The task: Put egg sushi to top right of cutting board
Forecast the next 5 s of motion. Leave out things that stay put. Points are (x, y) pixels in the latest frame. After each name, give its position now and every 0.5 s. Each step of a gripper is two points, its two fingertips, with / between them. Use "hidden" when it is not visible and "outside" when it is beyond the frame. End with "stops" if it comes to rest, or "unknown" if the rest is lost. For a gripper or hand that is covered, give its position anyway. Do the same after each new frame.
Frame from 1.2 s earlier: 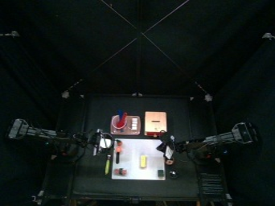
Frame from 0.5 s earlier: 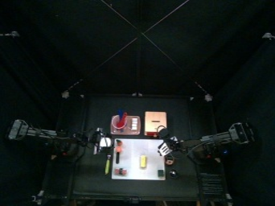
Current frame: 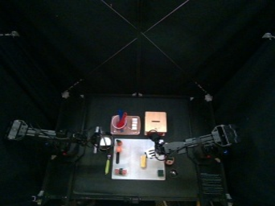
yellow egg sushi: (144, 162) (144, 162) (144, 162) (144, 161) (147, 158) (156, 152) (159, 151) stops
right gripper: (150, 160)/(147, 152) (145, 162)/(143, 153) (143, 164)/(142, 155) (143, 164)/(142, 157) (147, 160)/(146, 154) (155, 154)/(154, 148) (158, 153)/(158, 147) (157, 153)/(156, 145) (157, 152)/(154, 144) (159, 151)/(152, 144) (159, 150)/(151, 143)

